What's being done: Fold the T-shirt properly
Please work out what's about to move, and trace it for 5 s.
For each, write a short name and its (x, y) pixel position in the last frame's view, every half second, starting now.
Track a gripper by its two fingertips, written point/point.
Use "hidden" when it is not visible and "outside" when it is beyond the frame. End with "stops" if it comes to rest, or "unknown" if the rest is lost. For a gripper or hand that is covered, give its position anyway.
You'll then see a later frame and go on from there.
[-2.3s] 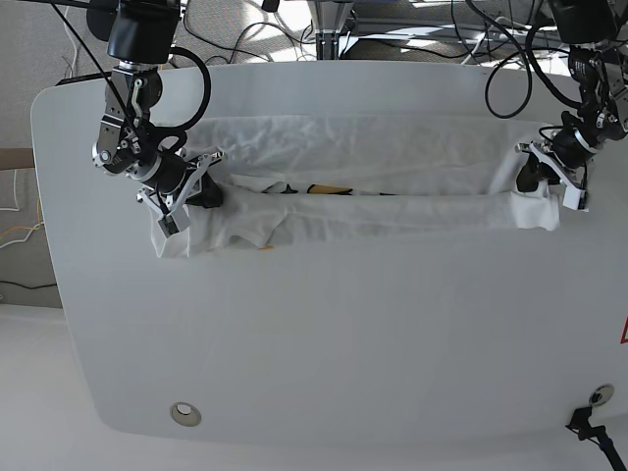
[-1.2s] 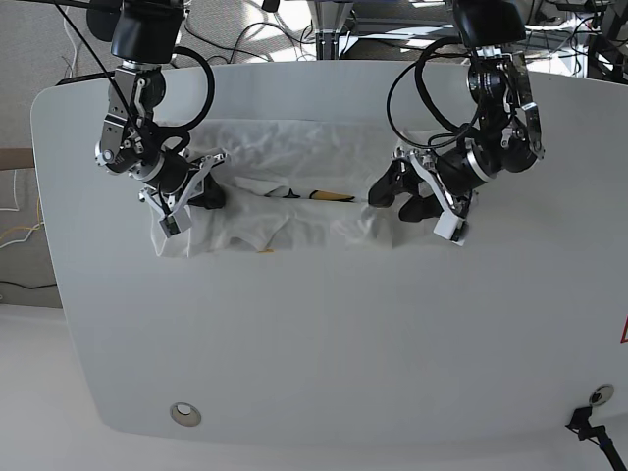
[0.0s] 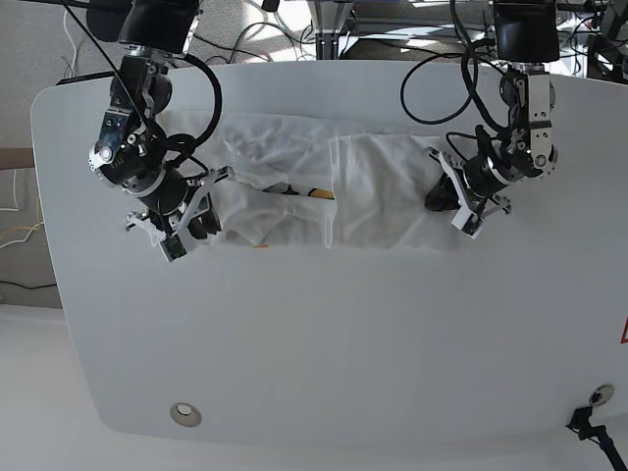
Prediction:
white T-shirt: (306, 183) (306, 183) (306, 183) (312, 183) (341, 188) (371, 192) (398, 196) (421, 196) (440, 191) (451, 186) (449, 186)
robot's left gripper: (431, 209)/(431, 209) (438, 210)/(438, 210) (439, 210)/(439, 210) (439, 210)/(439, 210) (439, 210)/(439, 209) (439, 210)/(439, 210) (461, 218)/(445, 209) (540, 250)/(504, 236) (584, 245)/(548, 236) (592, 267)/(552, 255) (508, 214)/(508, 214)
robot's right gripper: (218, 230)/(210, 234) (166, 220)/(121, 218) (185, 197)/(152, 188) (207, 197)/(205, 196) (251, 217)/(248, 217) (388, 214)/(385, 216) (394, 218)/(391, 220) (405, 225)/(403, 227) (469, 210)/(444, 234) (470, 229)/(441, 259) (431, 254)/(431, 254)

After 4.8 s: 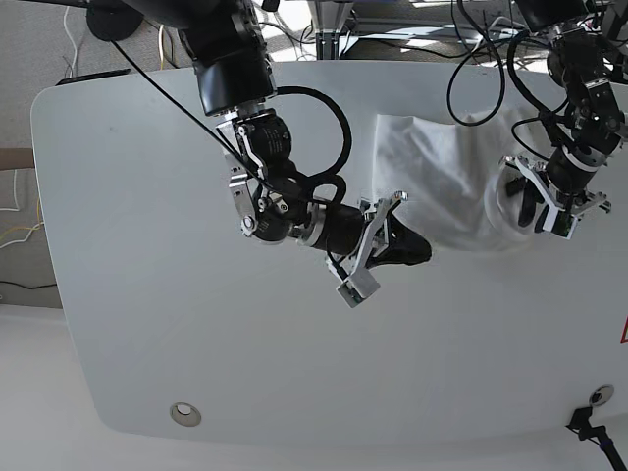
white T-shirt: (457, 184) (435, 191) (414, 192) (401, 180) (394, 183) (382, 187) (373, 185) (373, 185) (374, 193) (374, 193) (369, 197)
robot's left gripper: (536, 236)/(518, 228) (487, 186)/(487, 186) (439, 218)/(439, 218) (424, 269)/(424, 268) (469, 199)/(468, 199) (430, 246)/(430, 246) (431, 270)/(430, 269) (417, 197)/(417, 197) (434, 210)/(433, 210) (466, 235)/(466, 235) (417, 190)/(417, 190)
robot's right gripper: (430, 257)/(428, 259) (422, 260)/(422, 260) (377, 216)/(377, 217) (364, 216)/(363, 216) (374, 257)/(374, 257) (330, 210)/(330, 210) (333, 231)/(333, 231) (359, 207)/(359, 207) (351, 201)/(350, 202) (353, 203)/(353, 204) (339, 210)/(338, 211)

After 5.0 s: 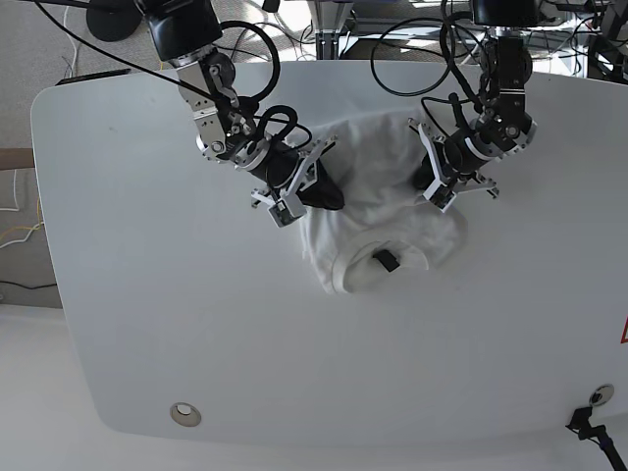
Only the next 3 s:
white T-shirt: (369, 197) (358, 195) (349, 193) stops
robot's left gripper: (417, 190)/(417, 190) (408, 187)/(408, 187) (464, 227)/(464, 227) (476, 114)/(476, 114) (466, 21)/(465, 21) (432, 21)/(432, 21) (414, 31)/(414, 31)
robot's right gripper: (339, 210)/(338, 211) (313, 211)/(312, 212) (241, 220)/(240, 220) (195, 103)/(194, 103) (229, 3)/(228, 4) (248, 13)/(247, 13) (245, 19)/(244, 19)

